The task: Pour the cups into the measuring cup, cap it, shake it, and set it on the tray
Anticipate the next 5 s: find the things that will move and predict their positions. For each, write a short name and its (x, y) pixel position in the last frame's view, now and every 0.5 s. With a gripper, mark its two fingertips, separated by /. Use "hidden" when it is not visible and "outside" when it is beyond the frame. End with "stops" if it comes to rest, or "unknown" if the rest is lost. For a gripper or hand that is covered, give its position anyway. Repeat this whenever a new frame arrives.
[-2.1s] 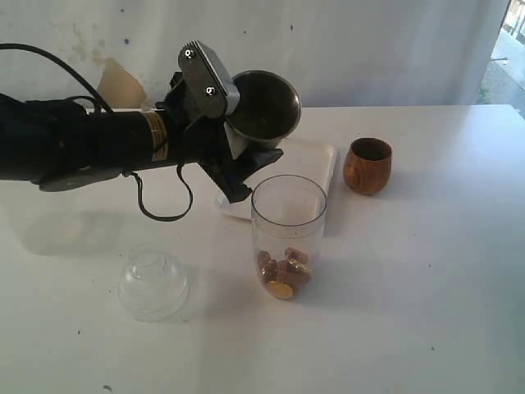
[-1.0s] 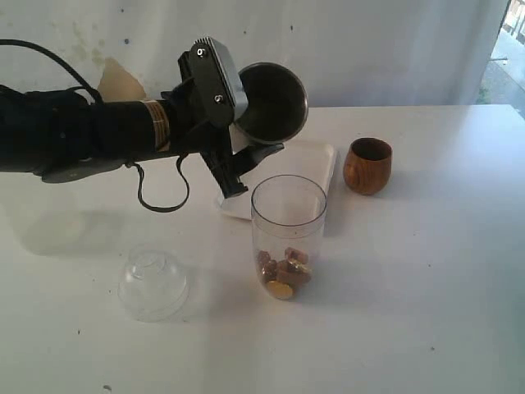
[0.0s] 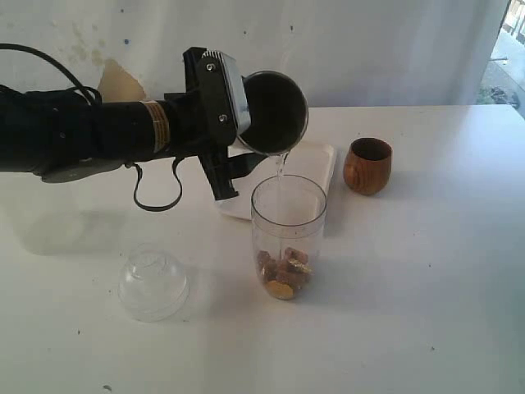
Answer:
steel cup: (261, 114) (260, 117) (260, 118) (259, 120) (259, 118) (257, 102) (224, 93) (174, 120) (157, 145) (156, 154) (156, 156)
robot's left gripper: (263, 84)/(276, 145) (266, 84)/(274, 146) (264, 86)/(268, 148) (269, 83)/(271, 145) (271, 82)/(270, 144) (252, 72)/(277, 128) (215, 84)/(258, 107) (145, 118)/(186, 127) (148, 141)/(186, 148) (149, 149)/(187, 156) (144, 148)/(194, 158)

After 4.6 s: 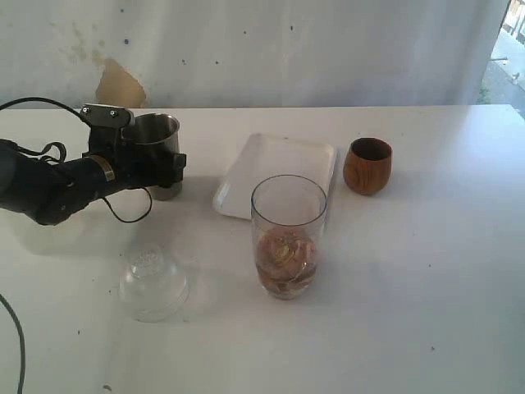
robot's left gripper: (149, 149)/(187, 156) (143, 148)/(194, 158) (135, 143)/(187, 156) (122, 156)/(178, 164) (63, 151)/(139, 171) (57, 171)/(107, 189) (97, 228)/(97, 228) (105, 236)/(149, 263) (121, 240)/(163, 262) (128, 251)/(169, 266) (134, 258)/(173, 274)

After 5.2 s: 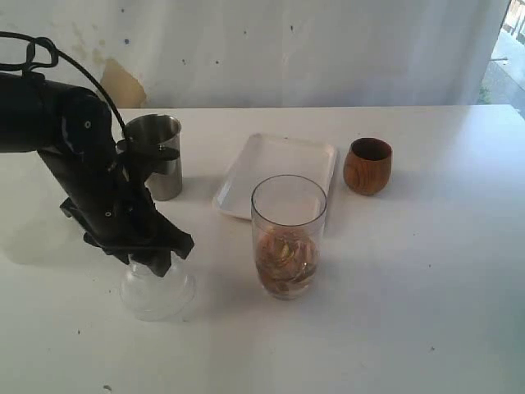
clear domed lid: (157, 284) (142, 255) (224, 221) (290, 192) (289, 186) (287, 179) (288, 178) (288, 185) stops
robot's left gripper: (136, 259)/(168, 272) (124, 222)/(153, 243) (221, 163)/(254, 189) (265, 165)/(298, 189) (267, 157)/(300, 181) (270, 143)/(304, 166) (273, 151)/(306, 174) (275, 158)/(308, 181) (276, 155)/(314, 182) (284, 138)/(321, 164) (296, 123)/(296, 123)

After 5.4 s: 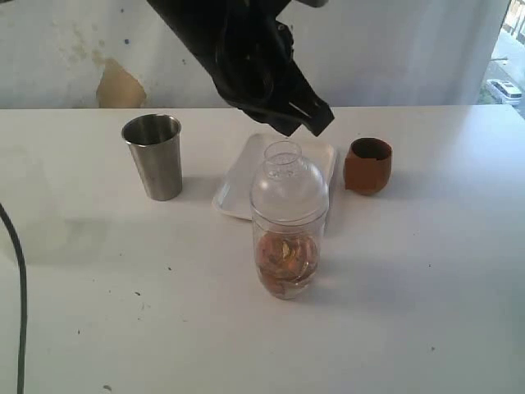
clear domed lid: (289, 186) (289, 182) (287, 178) stops
robot's left gripper: (299, 131)/(299, 131) (296, 154)/(296, 154) (295, 148)/(295, 148) (251, 97)/(251, 97) (30, 126)/(30, 126) outside outside outside outside outside outside

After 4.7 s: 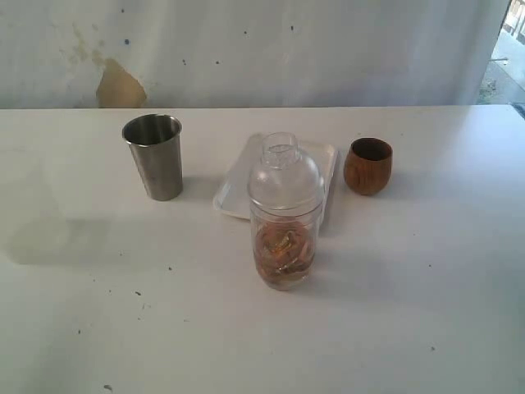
robot's right gripper: outside outside outside outside outside (267, 115)/(319, 68) (252, 128)/(302, 91) (256, 146)/(306, 111) (263, 155)/(297, 130) (265, 155)/(294, 136) (263, 153)/(292, 135)

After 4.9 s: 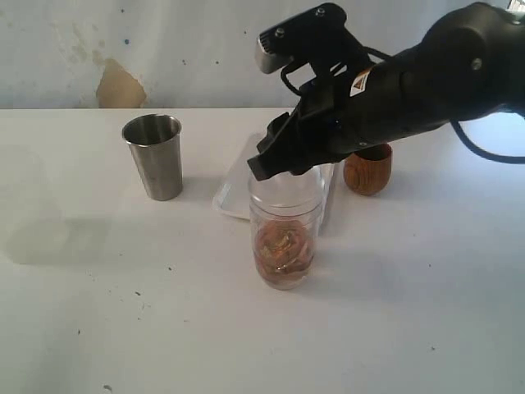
robot's right gripper: (263, 153)/(292, 135) (262, 151)/(293, 134) (265, 156)/(295, 139) (267, 155)/(298, 139) (262, 136)/(314, 111) (294, 140)/(294, 140) (290, 142)/(290, 142) (290, 153)/(290, 153) (289, 125)/(289, 125) (287, 138)/(287, 138) (285, 146)/(285, 146)

